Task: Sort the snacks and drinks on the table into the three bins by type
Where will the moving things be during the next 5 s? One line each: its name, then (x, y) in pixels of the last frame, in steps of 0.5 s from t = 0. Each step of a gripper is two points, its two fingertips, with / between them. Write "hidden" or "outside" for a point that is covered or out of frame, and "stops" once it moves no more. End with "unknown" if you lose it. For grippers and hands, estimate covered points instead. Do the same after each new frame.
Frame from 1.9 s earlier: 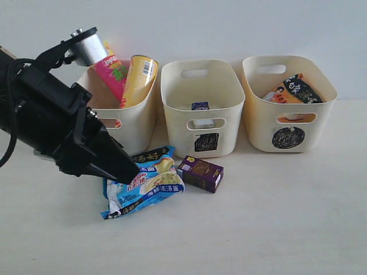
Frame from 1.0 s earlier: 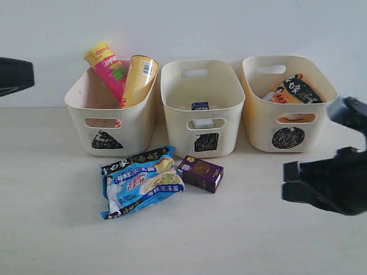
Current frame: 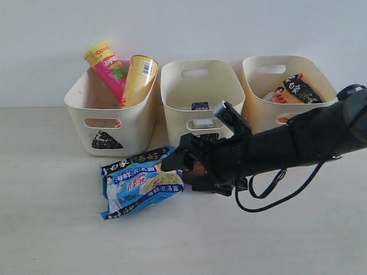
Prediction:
blue noodle packet: (142, 182) (142, 182) (138, 184) (124, 173) (103, 131) (166, 36) (259, 2) (279, 48) (299, 94) (301, 92) (302, 91)
robot's right gripper: (161, 165)/(189, 183) (140, 178)/(168, 196) (147, 182)/(156, 187) (140, 166)/(141, 166) (122, 123)/(123, 123) (185, 13)/(187, 12) outside (311, 44)/(312, 44) (287, 58)/(328, 56) (251, 62)/(252, 62) (208, 155)/(208, 154)

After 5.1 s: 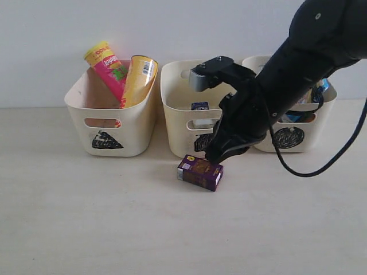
purple drink carton: (200, 173) (200, 173) (200, 173) (200, 173) (199, 172) (197, 160) (202, 95) (206, 36) (210, 71) (212, 113) (213, 122)
robot's right gripper: (208, 159)/(208, 159) (196, 177)/(217, 160) (195, 183)/(219, 164) (195, 191)/(218, 172) (198, 187)/(214, 175) (196, 171)/(211, 159) (196, 99)/(215, 85) (204, 35)/(227, 21) (204, 76)/(224, 63) (199, 82)/(230, 62) (222, 49)/(222, 49)

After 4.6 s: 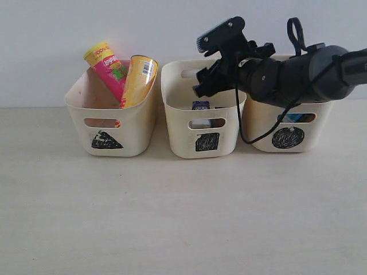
robot's right gripper: (200, 75)/(231, 57) (226, 59)/(226, 59) (333, 103)/(333, 103) outside outside stops

